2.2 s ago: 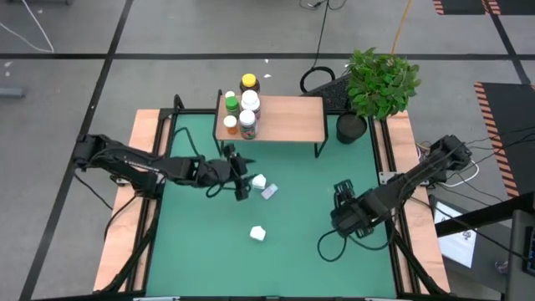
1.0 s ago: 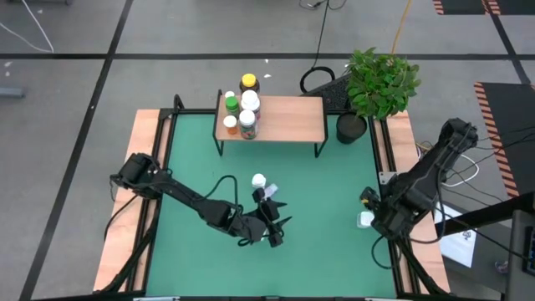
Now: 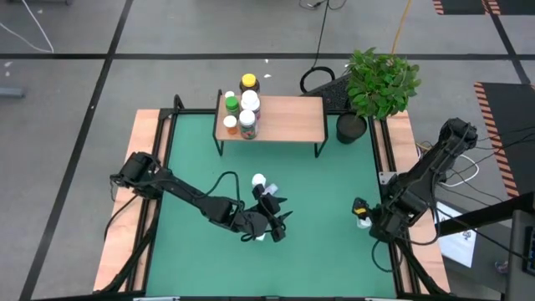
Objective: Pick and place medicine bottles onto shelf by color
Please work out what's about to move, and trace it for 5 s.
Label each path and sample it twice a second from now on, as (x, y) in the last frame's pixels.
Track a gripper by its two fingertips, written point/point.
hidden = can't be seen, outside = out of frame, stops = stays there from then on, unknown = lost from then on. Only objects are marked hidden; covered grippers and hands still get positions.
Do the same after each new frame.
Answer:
white square medicine bottle: (364, 220) (362, 220) (343, 211) (312, 182) (290, 144) (285, 118) (279, 100) (277, 95) (283, 102) stops
robot's left gripper: (288, 200)/(293, 211) (288, 200)/(293, 211) (272, 193)/(278, 204) (244, 182)/(252, 191) (226, 181)/(233, 190) (206, 166)/(212, 175) (202, 151)/(206, 161) (204, 142)/(208, 152) stops
robot's right gripper: (374, 226)/(360, 219) (371, 224)/(362, 219) (350, 218)/(343, 210) (316, 183)/(312, 172) (294, 144)/(293, 134) (287, 118)/(288, 107) (280, 101)/(281, 91) (281, 93)/(283, 83) (284, 101)/(286, 92) stops

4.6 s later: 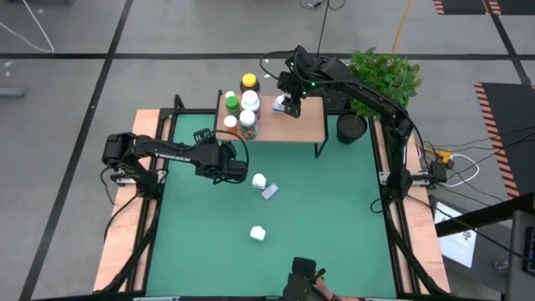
robot's left gripper: (208, 141)/(212, 150) (208, 141)/(212, 150) (207, 141)/(211, 151) (208, 143)/(213, 152) (210, 147)/(214, 157) (211, 148)/(215, 158) (212, 150)/(216, 160) (211, 151)/(215, 161) stops
robot's right gripper: (282, 102)/(285, 93) (282, 103)/(285, 92) (287, 93)/(291, 81) (288, 122)/(292, 110) (290, 112)/(298, 102) (286, 103)/(295, 92) (284, 104)/(289, 97) (272, 98)/(274, 89) stops

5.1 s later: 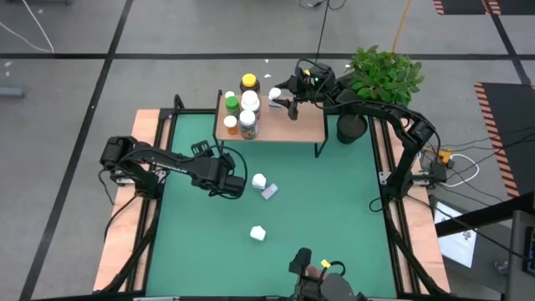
white square medicine bottle: (259, 181) (259, 181) (259, 181) (259, 181) (259, 182) (258, 182) (264, 171) (270, 156) (272, 130) (273, 110) (274, 110)
robot's left gripper: (208, 154)/(212, 163) (204, 157)/(208, 167) (207, 166)/(212, 176) (208, 165)/(212, 175) (209, 163)/(214, 173) (215, 162)/(219, 172) (215, 162)/(219, 172) (215, 161)/(220, 171) (224, 160)/(228, 170) stops
robot's right gripper: (273, 97)/(275, 85) (273, 99)/(275, 83) (275, 156)/(274, 141) (262, 181)/(264, 164) (257, 185)/(260, 169) (256, 184)/(258, 172) (257, 186)/(257, 178) (274, 147)/(276, 138) (274, 112)/(276, 104) stops

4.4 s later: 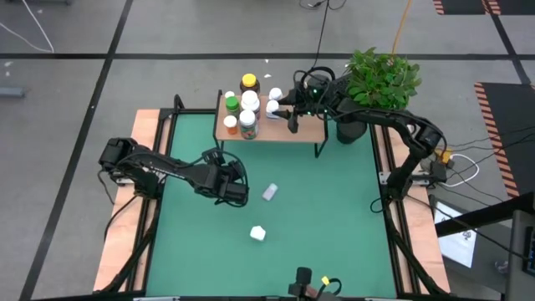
robot's left gripper: (224, 161)/(228, 171) (224, 161)/(228, 171) (224, 161)/(228, 170) (223, 162)/(228, 171) (222, 181)/(228, 191) (248, 215)/(249, 228) (261, 230)/(259, 243) (262, 224)/(258, 244) (261, 227)/(258, 242) (263, 228)/(260, 242) (262, 226)/(260, 236)
robot's right gripper: (274, 111)/(275, 103) (275, 112)/(277, 101) (277, 109)/(279, 97) (265, 160)/(262, 146) (279, 211)/(271, 199) (290, 225)/(283, 212) (294, 238)/(286, 224) stops

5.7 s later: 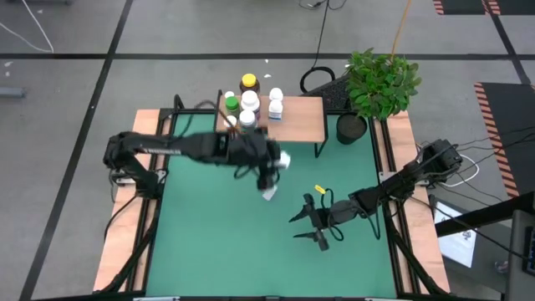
white square medicine bottle: (282, 160) (280, 129) stops
small pale purple bottle: (270, 192) (270, 192) (270, 192) (270, 192) (270, 192) (270, 192) (270, 192) (270, 192) (270, 192) (271, 190) (285, 211)
robot's left gripper: (284, 155)/(285, 166) (282, 123)/(284, 133) (277, 117)/(281, 127) (276, 116)/(281, 128) (278, 112)/(282, 127) (273, 121)/(279, 135) (270, 179)/(274, 190) (269, 182)/(276, 192) (267, 184)/(274, 197) (270, 188)/(273, 194) (292, 208)/(292, 217)
robot's right gripper: (292, 237)/(289, 222) (293, 239)/(290, 224) (295, 243)/(291, 228) (295, 243)/(291, 228) (293, 237)/(291, 222) (294, 225)/(294, 212) (295, 219)/(298, 206) (295, 216)/(298, 204) (295, 216)/(298, 204) (294, 215)/(297, 202) (289, 217)/(291, 203)

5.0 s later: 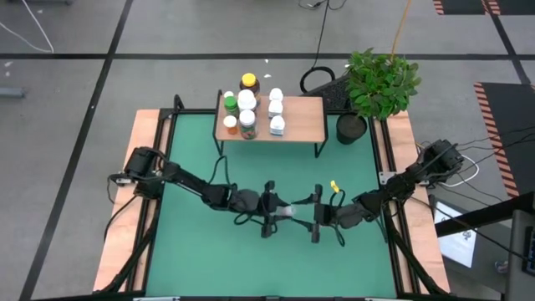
small pale purple bottle: (285, 211) (287, 208) (289, 206) (294, 168) (299, 118) stops
robot's left gripper: (292, 208)/(292, 217) (294, 212)/(293, 220) (291, 207)/(291, 222) (258, 191)/(265, 208) (260, 194)/(265, 208) (260, 193)/(266, 207) (258, 185)/(265, 198) (237, 168)/(246, 182) (222, 160)/(229, 174) (218, 164)/(220, 170) (212, 166)/(212, 167)
robot's right gripper: (289, 217)/(291, 203) (289, 222)/(290, 208) (287, 217)/(287, 209) (288, 153)/(290, 146) (293, 118)/(295, 112) (291, 118)/(294, 109) (291, 125)/(295, 111) (299, 178)/(298, 165) (313, 193)/(311, 184) (329, 186)/(328, 182) (333, 183)/(333, 183)

